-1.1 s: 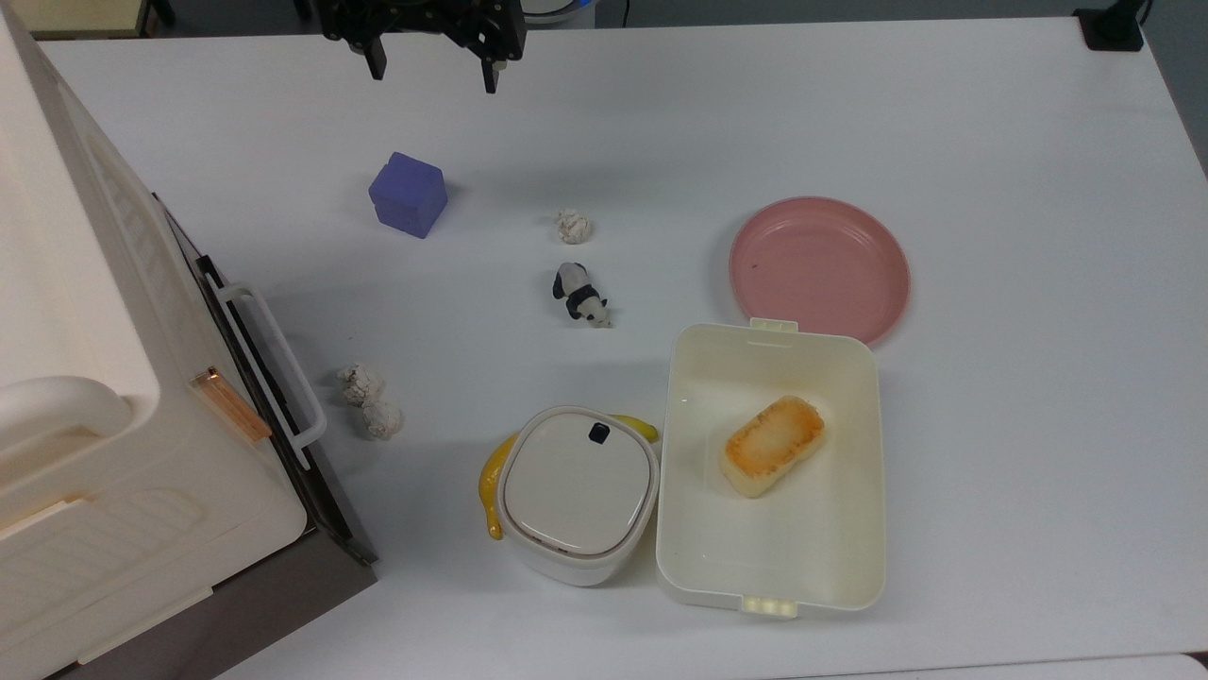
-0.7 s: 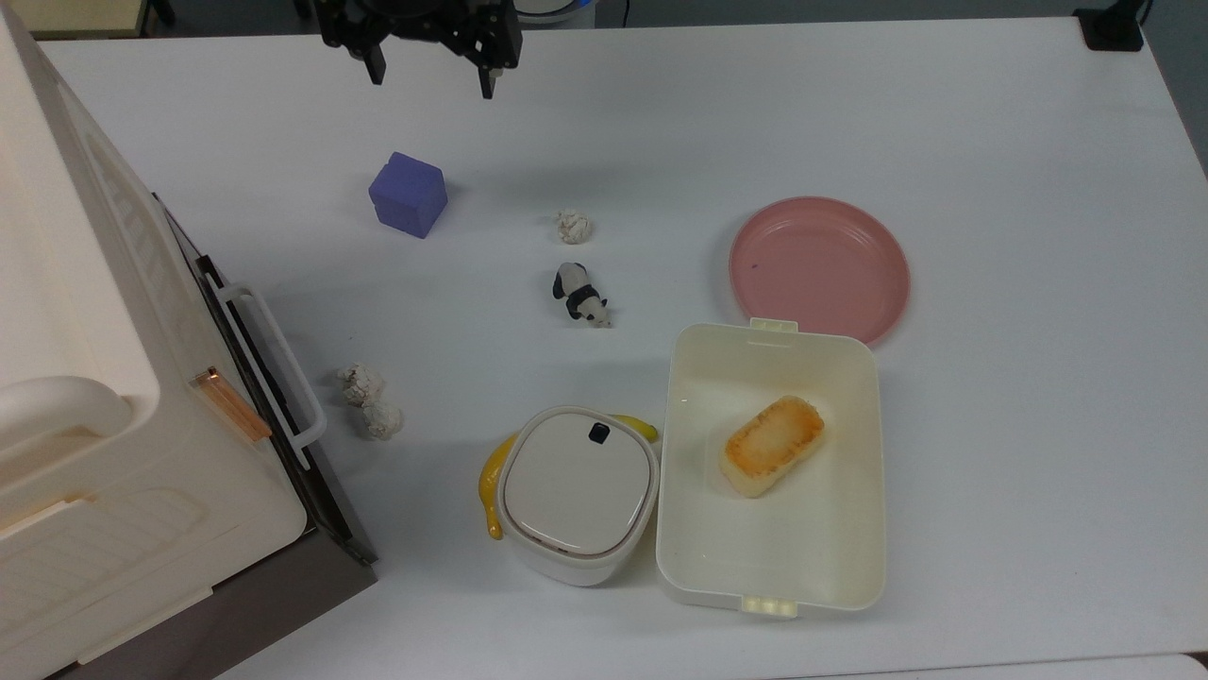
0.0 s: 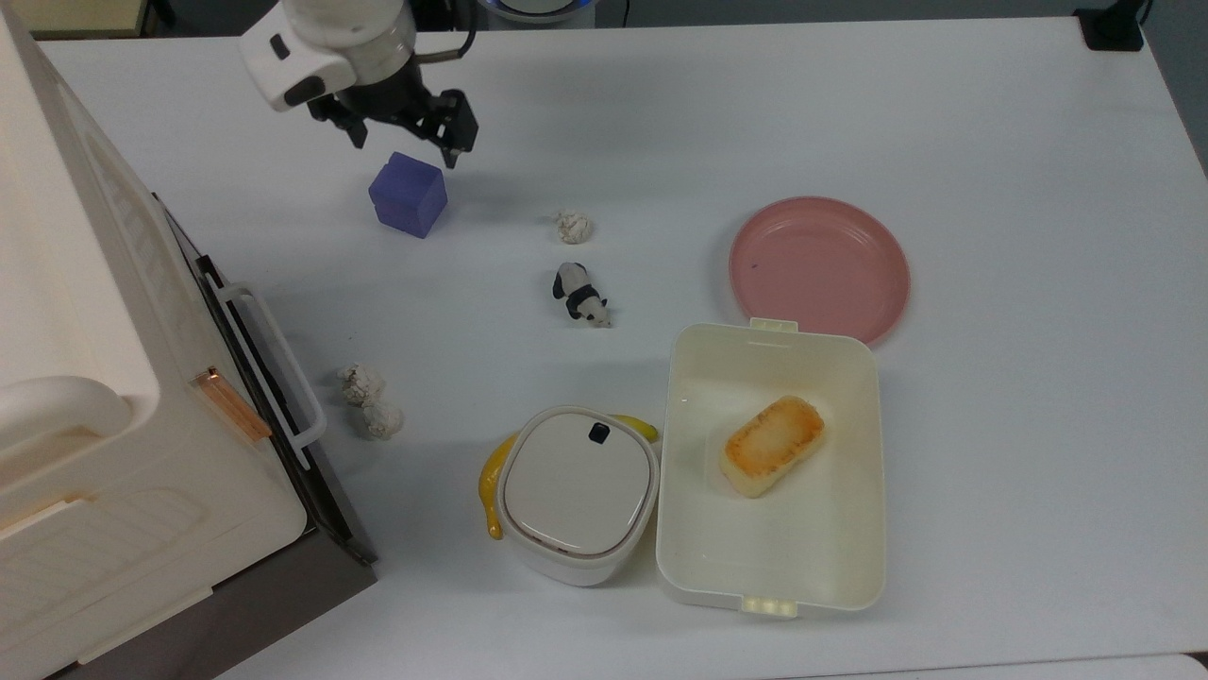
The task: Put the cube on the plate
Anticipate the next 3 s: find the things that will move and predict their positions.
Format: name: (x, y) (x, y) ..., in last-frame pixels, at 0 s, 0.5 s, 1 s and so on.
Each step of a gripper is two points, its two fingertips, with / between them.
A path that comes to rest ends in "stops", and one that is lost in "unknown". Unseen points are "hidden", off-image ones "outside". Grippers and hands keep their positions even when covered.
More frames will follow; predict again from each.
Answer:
purple cube: (408, 195) (408, 195) (401, 195) (404, 186) (617, 200) (790, 230) (805, 259)
gripper: (367, 143)/(449, 161) (360, 180)/(434, 200) (363, 214)/(426, 232) (374, 208)/(413, 221) (602, 221)/(645, 235) (757, 245)/(806, 265) (743, 228)/(827, 257)

